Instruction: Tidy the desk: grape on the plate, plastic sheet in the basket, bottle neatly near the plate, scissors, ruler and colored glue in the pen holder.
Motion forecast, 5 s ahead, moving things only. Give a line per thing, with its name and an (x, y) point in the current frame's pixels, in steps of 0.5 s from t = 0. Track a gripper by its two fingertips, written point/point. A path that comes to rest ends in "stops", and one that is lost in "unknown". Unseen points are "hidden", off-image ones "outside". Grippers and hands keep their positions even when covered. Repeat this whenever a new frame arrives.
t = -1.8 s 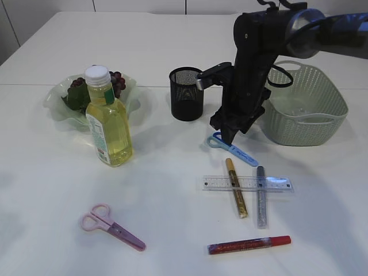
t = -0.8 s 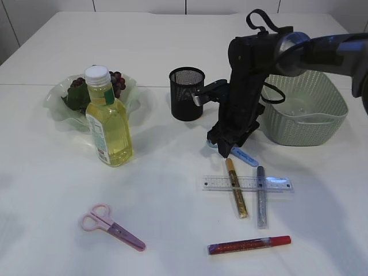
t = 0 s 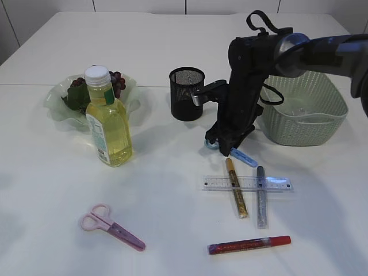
blue scissors: (230, 151) (228, 148) (227, 142) (219, 115) (190, 69) (184, 36) (184, 42) (185, 48) (186, 78) (187, 91) (187, 90)
robot's right gripper: (224, 153)/(232, 147) (224, 150)/(230, 146) (224, 147)/(230, 143) (221, 117)/(228, 114) (187, 67)/(194, 66) (181, 32)/(188, 31) (177, 49)/(184, 47) (181, 49)/(188, 47) (178, 57)/(188, 53) (175, 63)/(188, 61) (202, 52)/(219, 50)

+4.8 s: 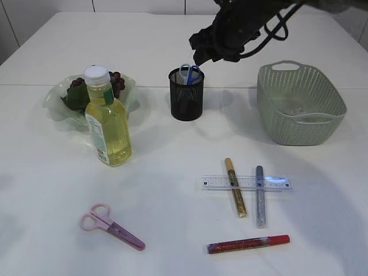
robot's right gripper: (197, 61)/(212, 58) (197, 73)/(216, 70) (139, 100)/(159, 93) (92, 146)/(115, 133) (91, 204)/(108, 187) (98, 220)/(113, 203) (101, 233)/(117, 215) (101, 233)/(117, 215) (102, 236)/(118, 217) (105, 231)/(114, 221) (105, 230)/(113, 222)

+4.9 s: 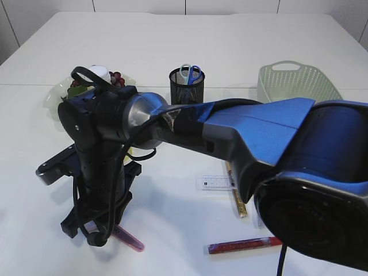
pink scissors: (111, 229) (108, 226) (71, 260) stops
robot's left gripper: outside outside outside outside outside outside outside outside outside outside (0, 220)/(32, 193)
robot's right gripper: (105, 230)/(113, 222) (104, 227)/(112, 219) (102, 219)/(107, 215) (91, 229)/(109, 212) (81, 239)/(100, 219) (87, 190)/(109, 173) (156, 183)/(175, 165) (285, 144)/(307, 133) outside stops

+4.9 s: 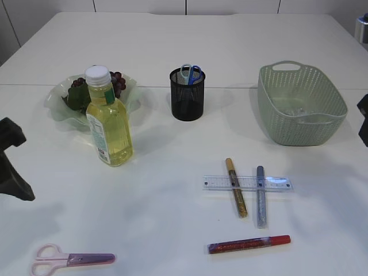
robot's left gripper: outside/(24, 193) (52, 249)/(71, 219) (54, 257)/(67, 228) (55, 241)/(64, 215) (56, 258)/(65, 231) (65, 258)/(73, 232) (61, 275)/(68, 248) (62, 267)/(69, 242) (61, 268)/(69, 243) (62, 271)/(69, 246) (62, 275)/(69, 250)

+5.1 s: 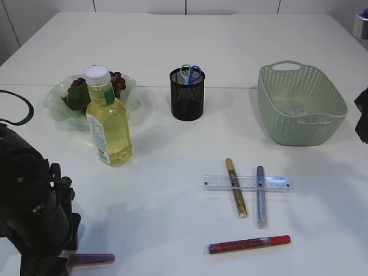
pink scissors: (71, 260) (70, 264) (69, 264) (69, 255) (68, 226) (76, 196) (97, 177) (106, 167) (120, 161) (137, 158) (154, 155)
robot's left gripper: (61, 275)/(69, 250) (61, 272)/(66, 256) (62, 269)/(66, 258) (64, 262)/(69, 251) (60, 229)/(66, 219) (71, 193)/(80, 185) (88, 173)/(97, 167) (96, 167)/(105, 164) (127, 147)/(135, 148) (146, 148)/(154, 150) (153, 149)/(161, 151)
robot's right gripper: (365, 135)/outside (365, 135)/outside (365, 135)/outside (363, 136)/outside (363, 136)/outside (363, 136)/outside (363, 136)/outside (363, 136)/outside (362, 137)/outside (304, 114)/(329, 115) (237, 87)/(256, 96)

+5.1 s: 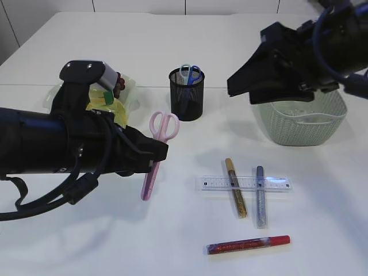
pink scissors: (157, 155) (157, 155) (157, 155) (157, 155) (157, 155) (156, 155) (156, 154) (157, 150) (160, 146) (164, 142) (168, 139)
robot's left gripper: (153, 149)/(161, 151) (153, 149)/(161, 151) (153, 149)/(161, 151) (153, 149)/(161, 151) (153, 149)/(161, 151) (153, 149)/(161, 151) (153, 149)/(161, 151) (141, 147)/(161, 156) (137, 146)/(162, 157) (122, 147)/(147, 157) (170, 178)/(190, 194)
robot's right gripper: (227, 90)/(246, 98) (169, 111)/(190, 118) (157, 112)/(178, 121) (154, 114)/(175, 123) (148, 116)/(169, 123) (150, 124)/(166, 128) (157, 130)/(160, 130) (158, 128)/(161, 129) (163, 121)/(165, 122) (170, 115)/(173, 116) (171, 115)/(173, 116)

